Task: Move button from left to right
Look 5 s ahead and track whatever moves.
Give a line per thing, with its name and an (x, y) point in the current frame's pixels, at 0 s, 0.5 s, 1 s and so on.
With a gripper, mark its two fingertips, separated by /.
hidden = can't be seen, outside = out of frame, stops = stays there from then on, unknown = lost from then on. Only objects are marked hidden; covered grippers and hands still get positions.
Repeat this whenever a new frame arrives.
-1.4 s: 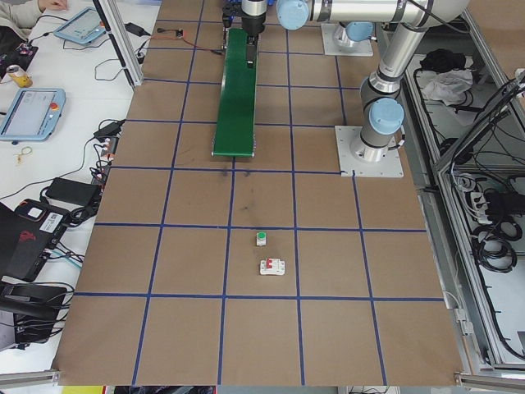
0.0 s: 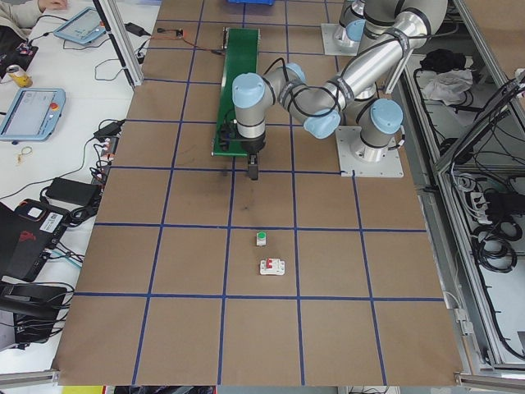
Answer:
green push button with white base: (261, 238) (261, 238) (261, 238) (261, 238) (261, 239) (260, 240) (259, 235) (255, 220) (251, 205) (243, 178) (235, 149)
robot's left gripper: (255, 178)/(255, 157) (267, 221)/(266, 198) (270, 231)/(269, 208) (267, 240)/(266, 217) (265, 243)/(266, 220) (263, 246)/(264, 224) (262, 240)/(262, 237) (262, 239)/(262, 239) (256, 213)/(256, 213) (241, 150)/(241, 150) (236, 130)/(236, 130)

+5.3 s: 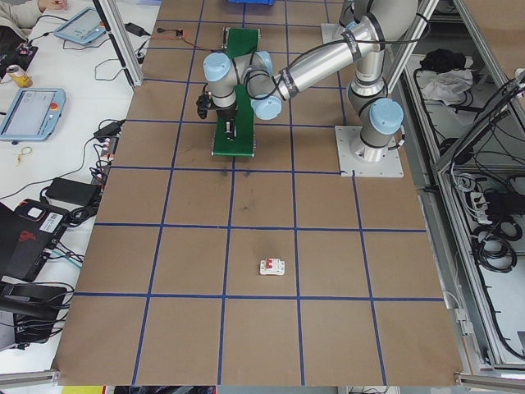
green push button with white base: (231, 132) (231, 131) (232, 130) (232, 126) (233, 116) (234, 106) (235, 97) (236, 88) (237, 80) (237, 72) (238, 65)
robot's left gripper: (233, 134)/(233, 134) (232, 140)/(232, 135) (233, 144)/(232, 126) (240, 111)/(238, 95) (243, 92)/(242, 76) (244, 91)/(243, 75) (243, 90)/(243, 73) (240, 87)/(240, 71) (238, 84)/(238, 68) (234, 81)/(235, 65) (233, 81)/(235, 64)
robot's right gripper: outside outside outside outside outside outside (237, 17)/(239, 7) (233, 21)/(236, 11) (232, 25)/(235, 15) (231, 28)/(236, 20) (231, 33)/(237, 25)

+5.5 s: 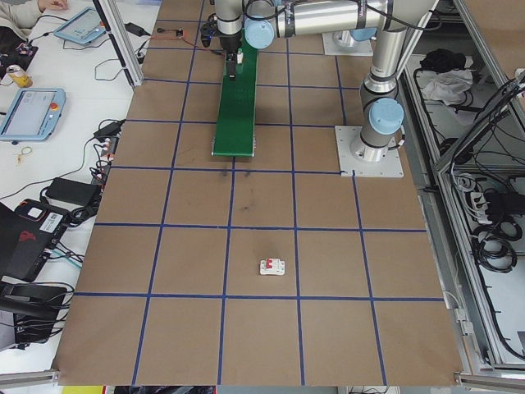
robot's right gripper: (229, 42)/(235, 35) (229, 51)/(234, 43) (237, 50)/(237, 49) (234, 37)/(234, 37) (230, 2)/(230, 2) outside outside outside outside outside outside

